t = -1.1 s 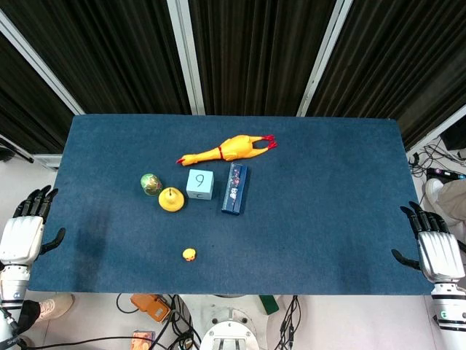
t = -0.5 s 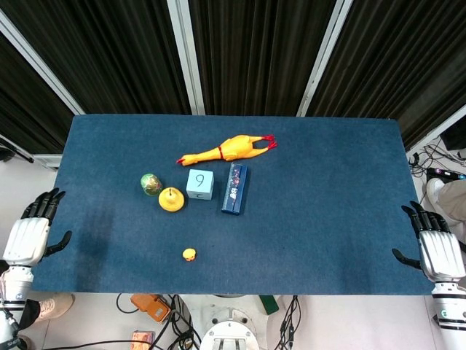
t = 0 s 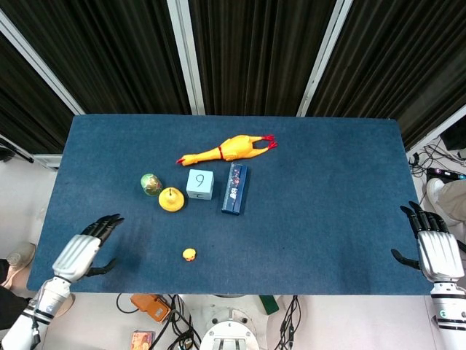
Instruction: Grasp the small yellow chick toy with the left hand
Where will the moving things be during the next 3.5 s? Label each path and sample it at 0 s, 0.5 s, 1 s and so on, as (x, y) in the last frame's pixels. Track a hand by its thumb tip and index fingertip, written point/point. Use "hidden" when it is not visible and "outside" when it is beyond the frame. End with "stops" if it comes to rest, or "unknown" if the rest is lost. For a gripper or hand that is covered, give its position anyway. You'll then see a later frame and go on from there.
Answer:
small yellow chick toy: (189, 254) (189, 254) (189, 254) (189, 254) (189, 255) (188, 255) (185, 252) (179, 247)
left robot hand: (115, 260)/(124, 219) (160, 268)/(175, 233) (176, 265)/(190, 238) (178, 265)/(189, 243) (183, 268)/(194, 249) (186, 265)/(194, 250) (186, 260)/(191, 247) (181, 254)/(186, 243)

